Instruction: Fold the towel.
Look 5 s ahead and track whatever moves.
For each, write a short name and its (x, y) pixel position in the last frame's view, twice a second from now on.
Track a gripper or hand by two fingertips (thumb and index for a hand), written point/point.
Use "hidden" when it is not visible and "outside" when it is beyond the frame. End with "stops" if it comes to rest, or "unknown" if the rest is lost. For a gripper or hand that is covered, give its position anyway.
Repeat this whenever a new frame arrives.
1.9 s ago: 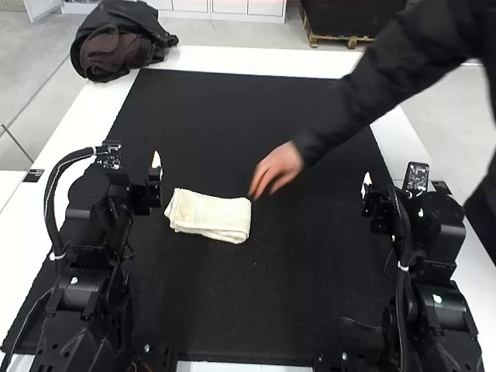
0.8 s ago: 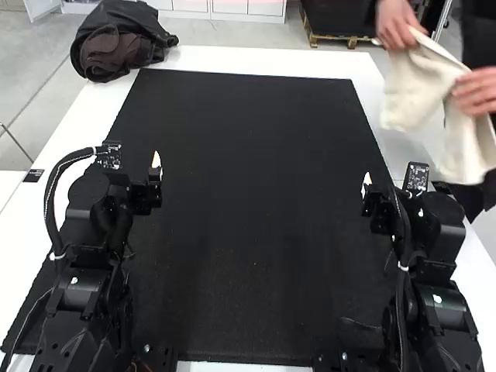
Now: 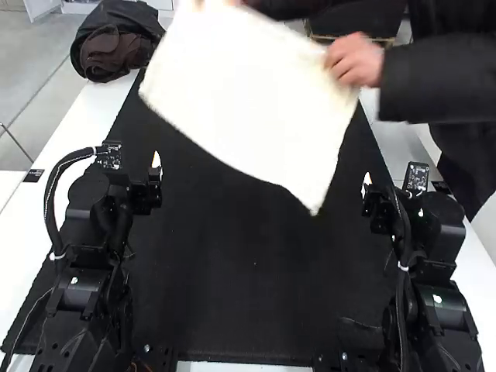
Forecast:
cream towel: (252, 97) (240, 201) stops
hand on the left: (211, 2)/(198, 6) (279, 147)/(267, 145) (452, 182)/(445, 193) outside outside outside outside outside outside outside outside
hand on the right: (330, 51)/(325, 64) (434, 183)/(440, 197) outside outside outside outside outside outside outside outside outside
robot's left gripper: (116, 157)/(156, 156) (116, 157)/(156, 156) (116, 157)/(156, 156) (116, 157)/(156, 156) (116, 157)/(156, 156) (116, 157)/(156, 156) (115, 154)/(156, 153) (81, 90)/(131, 90) (119, 53)/(159, 58) (139, 126)/(172, 131) (144, 152)/(175, 154)
robot's right gripper: (370, 175)/(409, 176) (370, 175)/(409, 176) (370, 175)/(409, 176) (370, 175)/(409, 176) (370, 175)/(409, 176) (370, 175)/(409, 176) (373, 163)/(414, 162) (399, 118)/(452, 108) (381, 71)/(420, 71) (339, 144)/(367, 147) (312, 164)/(337, 162)

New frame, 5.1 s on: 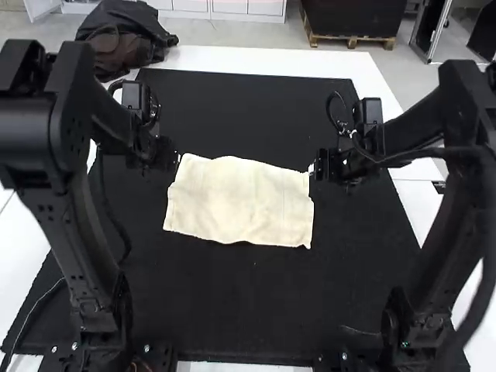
robot's left gripper: (147, 154)/(177, 156) (153, 157)/(181, 159) (161, 163)/(188, 165) (165, 166)/(191, 168) (166, 169)/(192, 172) (180, 168)/(189, 170) (188, 170)/(188, 170) (179, 163)/(179, 163) (178, 159)/(178, 159) (176, 149)/(176, 149) (174, 166)/(174, 166)
robot's right gripper: (311, 168)/(336, 167) (296, 170)/(319, 167) (293, 176)/(316, 174) (292, 176)/(315, 173) (291, 178)/(313, 174) (304, 177)/(304, 177) (303, 177)/(303, 177) (304, 171)/(304, 171) (310, 158)/(310, 158) (312, 160)/(312, 160) (314, 169)/(314, 169)

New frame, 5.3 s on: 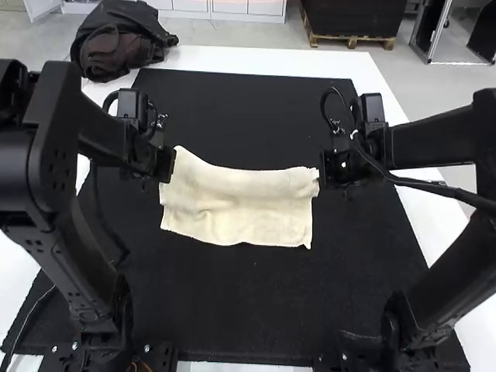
cream towel: (237, 202) (231, 194) (232, 200) (233, 212) (233, 219) (233, 222) (230, 220) (228, 222) stops
robot's left gripper: (170, 166)/(170, 166) (165, 141)/(165, 141) (164, 155)/(164, 155) (164, 182)/(164, 182) (164, 195)/(164, 195) (163, 206)/(163, 206) (152, 201)/(152, 201) (132, 192)/(163, 205) (119, 179)/(153, 190) (110, 175)/(145, 185) (110, 177)/(145, 187)
robot's right gripper: (315, 171)/(315, 171) (319, 172)/(319, 172) (320, 181)/(320, 181) (320, 203)/(320, 203) (320, 211)/(320, 211) (318, 223)/(318, 223) (321, 212)/(325, 211) (320, 217)/(331, 213) (314, 218)/(338, 212) (315, 211)/(340, 204) (305, 213)/(328, 208)

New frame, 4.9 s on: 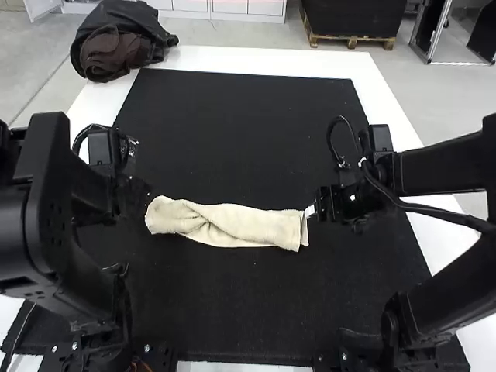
cream towel: (228, 224) (228, 224) (228, 224) (234, 220) (241, 215) (245, 212) (236, 211) (226, 211) (217, 211) (210, 212) (207, 213)
robot's right gripper: (308, 211)/(331, 207) (290, 222)/(312, 216) (287, 220)/(308, 214) (285, 221)/(307, 215) (296, 220)/(296, 220) (312, 188)/(312, 188) (288, 183)/(288, 183) (250, 171)/(250, 171) (216, 183)/(216, 183) (198, 184)/(198, 184) (188, 186)/(188, 186)

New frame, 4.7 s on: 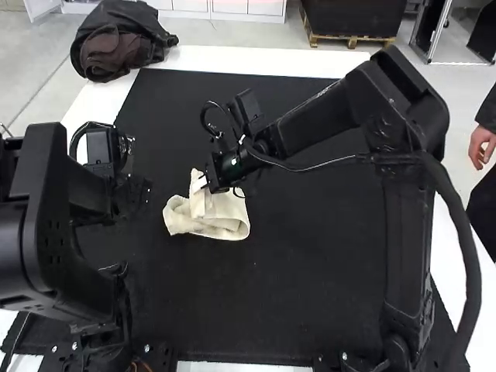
robot's left gripper: (110, 178)/(146, 184) (110, 178)/(146, 184) (110, 178)/(146, 184) (110, 178)/(146, 183) (110, 178)/(146, 183) (110, 179)/(146, 182) (111, 181)/(147, 184) (115, 123)/(152, 127) (133, 74)/(173, 79) (101, 38)/(149, 41) (79, 53)/(133, 57)
robot's right gripper: (194, 184)/(194, 184) (181, 190)/(188, 188) (176, 165)/(182, 164) (198, 177)/(198, 177) (194, 191)/(194, 191) (195, 211)/(195, 211) (195, 214)/(195, 214) (225, 90)/(225, 90) outside outside (432, 23)/(432, 23)

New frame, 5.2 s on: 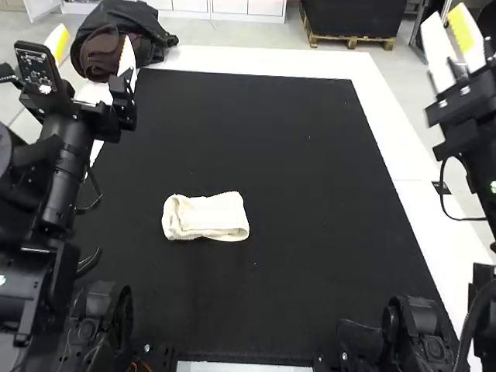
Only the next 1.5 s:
robot's left gripper: (69, 36)/(128, 42) (94, 97)/(142, 103) (113, 141)/(154, 146) (118, 156)/(157, 155)
robot's right gripper: (433, 18)/(465, 4) (382, 106)/(428, 101) (363, 135)/(405, 126) (371, 174)/(410, 174)

